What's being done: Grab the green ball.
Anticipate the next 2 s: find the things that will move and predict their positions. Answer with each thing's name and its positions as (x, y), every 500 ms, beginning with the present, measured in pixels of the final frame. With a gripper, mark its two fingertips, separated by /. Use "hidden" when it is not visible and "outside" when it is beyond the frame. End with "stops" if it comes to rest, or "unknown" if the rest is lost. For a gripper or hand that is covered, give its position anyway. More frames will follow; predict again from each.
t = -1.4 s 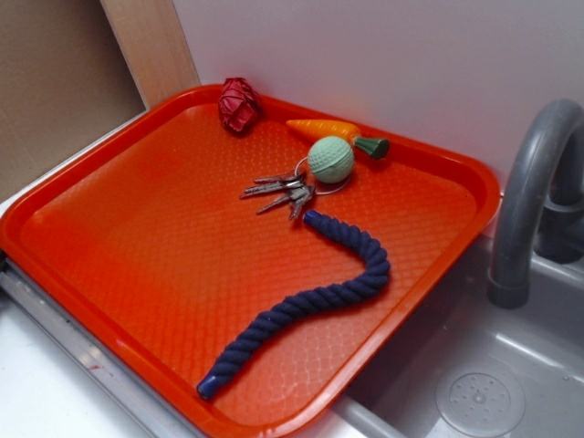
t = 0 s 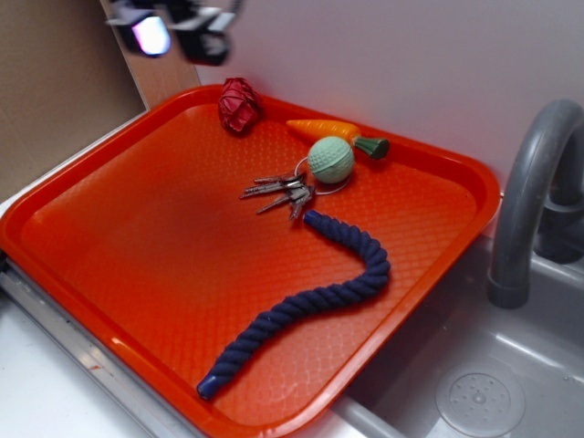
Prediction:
green ball: (330, 160) (330, 160) (333, 163) (323, 159) (301, 147)
metal keys on a ring: (291, 190) (291, 190) (291, 190) (284, 190) (273, 190)
robot's right gripper: (164, 62)/(213, 68) (268, 94)/(322, 116) (295, 140)/(347, 166) (308, 160)/(358, 187) (281, 133)/(311, 151)

